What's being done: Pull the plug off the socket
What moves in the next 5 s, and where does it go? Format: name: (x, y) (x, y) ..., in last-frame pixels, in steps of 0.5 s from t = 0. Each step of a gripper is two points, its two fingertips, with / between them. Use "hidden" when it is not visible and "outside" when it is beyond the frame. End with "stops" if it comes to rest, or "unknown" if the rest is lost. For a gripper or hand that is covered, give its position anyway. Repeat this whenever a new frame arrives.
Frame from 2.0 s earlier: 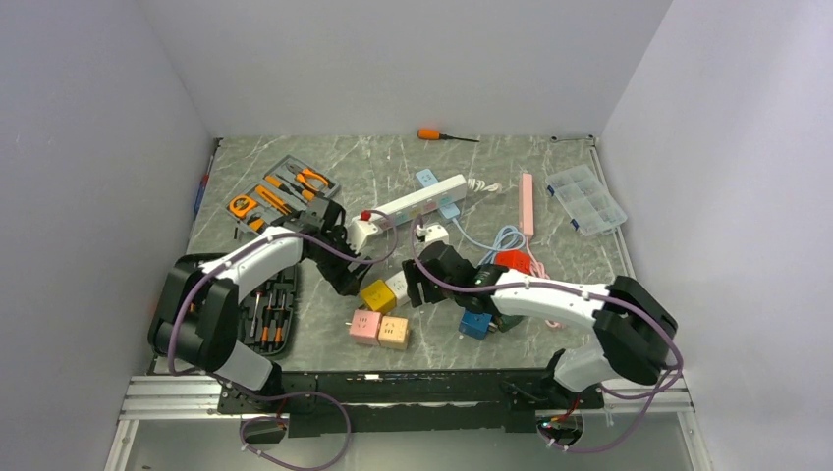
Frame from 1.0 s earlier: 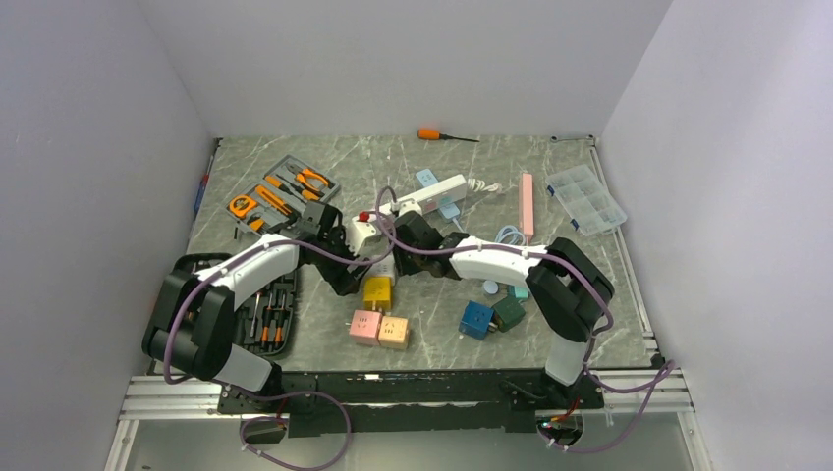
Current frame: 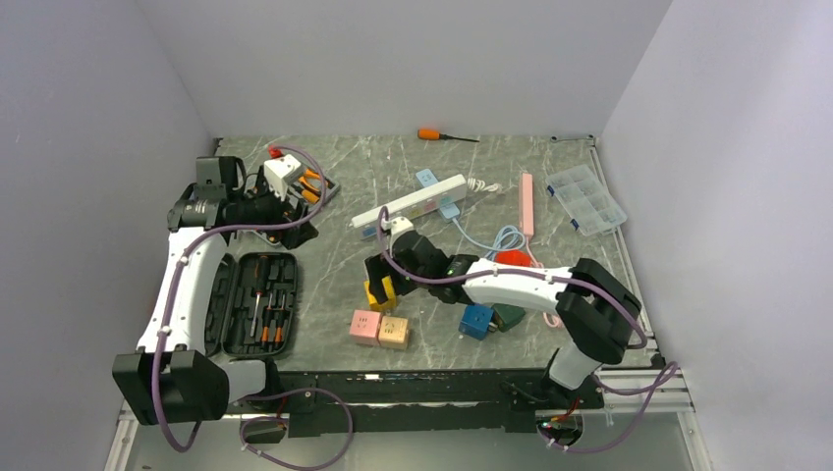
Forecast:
yellow cube socket: (380, 294) (381, 296) hidden hidden (391, 262) (387, 265) (382, 268) (379, 270) (382, 274) (399, 290) (415, 307)
white cube socket: hidden hidden hidden hidden (369, 240) (362, 247) (355, 253) (350, 255) (348, 257) (342, 251) (335, 245)
robot's left gripper: (294, 209)/(318, 232) (282, 211)/(308, 232) (281, 212)/(307, 233) (284, 212)/(308, 236) (304, 205)/(313, 249) (336, 226)/(335, 265) (359, 236)/(353, 270) (367, 237)/(359, 265) (366, 243)/(360, 263) (377, 252)/(370, 270) (347, 230)/(342, 249)
robot's right gripper: (371, 289)/(402, 272) (364, 296)/(395, 277) (380, 291)/(399, 278) (392, 282)/(412, 267) (374, 270)/(389, 253) (371, 278)/(383, 260) (369, 280)/(380, 260) (363, 282)/(374, 261) (363, 288)/(373, 268) (376, 297)/(387, 278) (400, 313)/(413, 296)

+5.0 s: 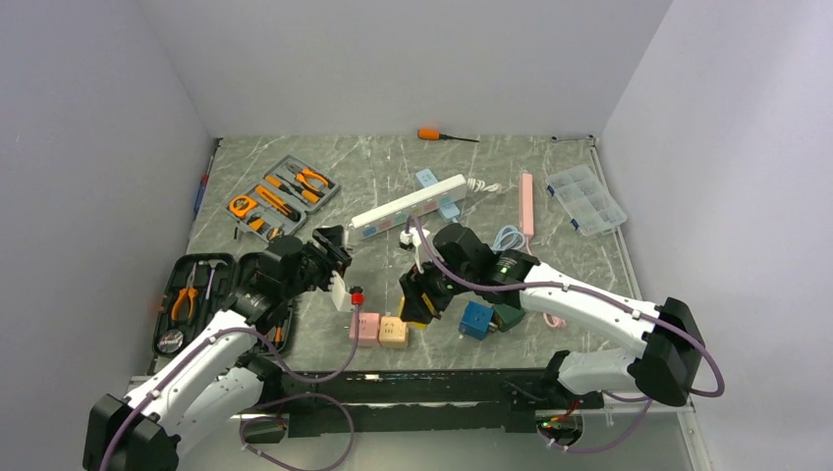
yellow cube socket: (416, 308) (439, 284) (458, 265) (467, 260) stops
white cube socket: (335, 245) (331, 246) hidden hidden hidden hidden (426, 265) stops
robot's left gripper: (342, 230)/(337, 249) (339, 237)/(332, 257) (368, 247)/(358, 267) (396, 246)/(384, 267) (424, 243)/(421, 264) (436, 256)/(434, 276) (398, 240)/(406, 267) (289, 178)/(316, 205) (278, 200)/(307, 223) (284, 199)/(313, 222) (291, 201)/(318, 223)
robot's right gripper: (402, 316)/(416, 299) (427, 281)/(448, 272) (450, 258)/(473, 257) (446, 236)/(483, 239) (491, 203)/(530, 217) (496, 213)/(534, 227) (482, 213)/(521, 224) (410, 270)/(448, 256) (413, 309)/(413, 309) (401, 333)/(401, 332) (394, 344)/(394, 344)

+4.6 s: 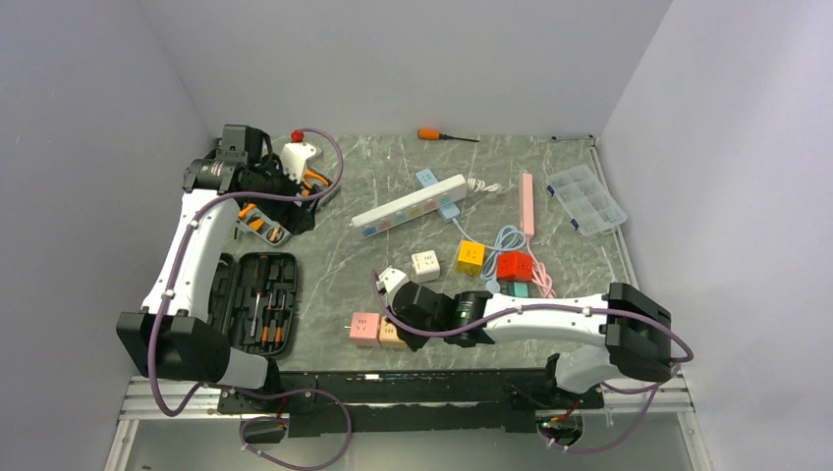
tan cube socket: (393, 332) (389, 320) (384, 308) (384, 308) (384, 308) (376, 307) (366, 306) (351, 314) (334, 325) stops
robot's left gripper: (286, 203)/(314, 225) (291, 201)/(318, 223) (286, 209)/(313, 231) (275, 209)/(303, 230) (272, 211)/(299, 233) (266, 210)/(295, 233) (256, 210)/(286, 232) (245, 206)/(277, 226) (241, 201)/(275, 222) stops
robot's right gripper: (399, 335)/(399, 335) (395, 342)/(395, 342) (406, 304)/(407, 304) (393, 289)/(395, 287) (402, 268)/(403, 268) (407, 310)/(408, 309) (378, 290)/(378, 289) (353, 298)/(356, 296) (358, 302)/(388, 278) (352, 345)/(370, 309) (347, 353)/(363, 318)

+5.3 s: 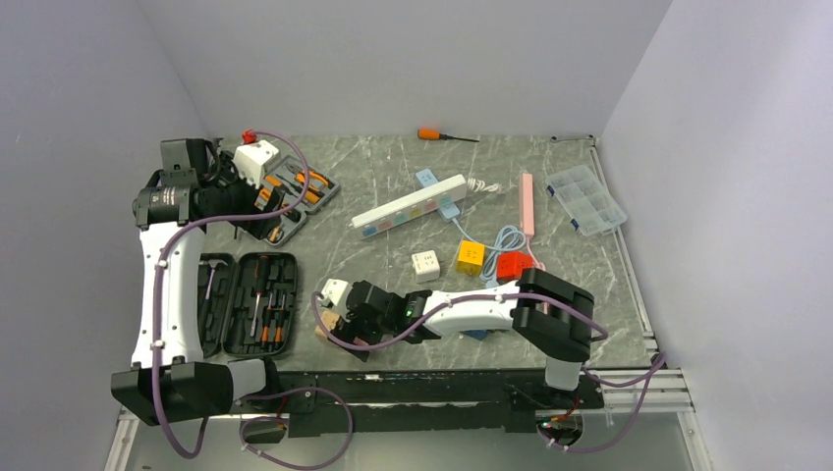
pink cube socket: (357, 337) hidden hidden (377, 287) (372, 286) (367, 285) (365, 285) (366, 288) (368, 287) (374, 288) (399, 299)
tan cube socket: (331, 328) (336, 320) (349, 302) (356, 277) (348, 277) (345, 278) (343, 278) (342, 282) (343, 282) (350, 280) (345, 274)
robot's left gripper: (247, 196)/(280, 220) (258, 203)/(288, 231) (284, 214)/(301, 258) (325, 257)/(322, 295) (340, 261)/(333, 290) (347, 259)/(342, 288) (346, 257)/(343, 277) (351, 261)/(346, 278) (351, 258)/(346, 275) (359, 257)/(353, 273) (361, 252)/(355, 268)
robot's right gripper: (347, 349)/(362, 317) (352, 342)/(364, 318) (367, 323)/(380, 301) (375, 298)/(389, 279) (366, 298)/(379, 279) (356, 297)/(368, 277) (353, 300)/(364, 280) (348, 305)/(361, 280) (347, 305)/(358, 283) (356, 304)/(368, 283) (380, 312)/(393, 291)

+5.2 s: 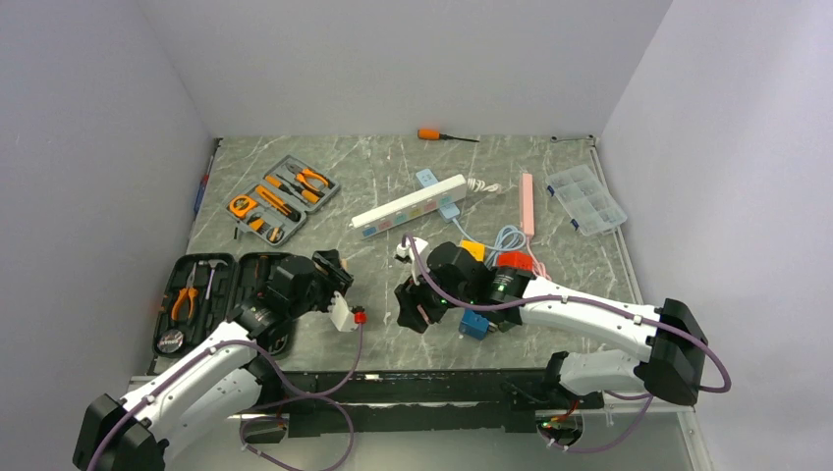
pink cube socket: (418, 310) (429, 299) (438, 291) stops
tan cube socket: (335, 268) hidden hidden hidden hidden (381, 284) stops
robot's left gripper: (336, 253)/(328, 272) (347, 267)/(337, 287) (366, 274)/(360, 296) (374, 280)/(370, 303) (385, 244)/(384, 281) (311, 191)/(331, 219) (239, 205)/(272, 212) (247, 222)/(278, 223) (255, 232)/(287, 233) (265, 217)/(296, 225) (270, 230)/(305, 238)
robot's right gripper: (399, 320)/(414, 302) (415, 301)/(436, 291) (418, 291)/(443, 284) (428, 267)/(464, 262) (435, 229)/(472, 229) (478, 211)/(514, 220) (498, 213)/(533, 227) (507, 216)/(543, 231) (541, 219)/(576, 234) (551, 218)/(586, 233) (547, 226)/(582, 240)

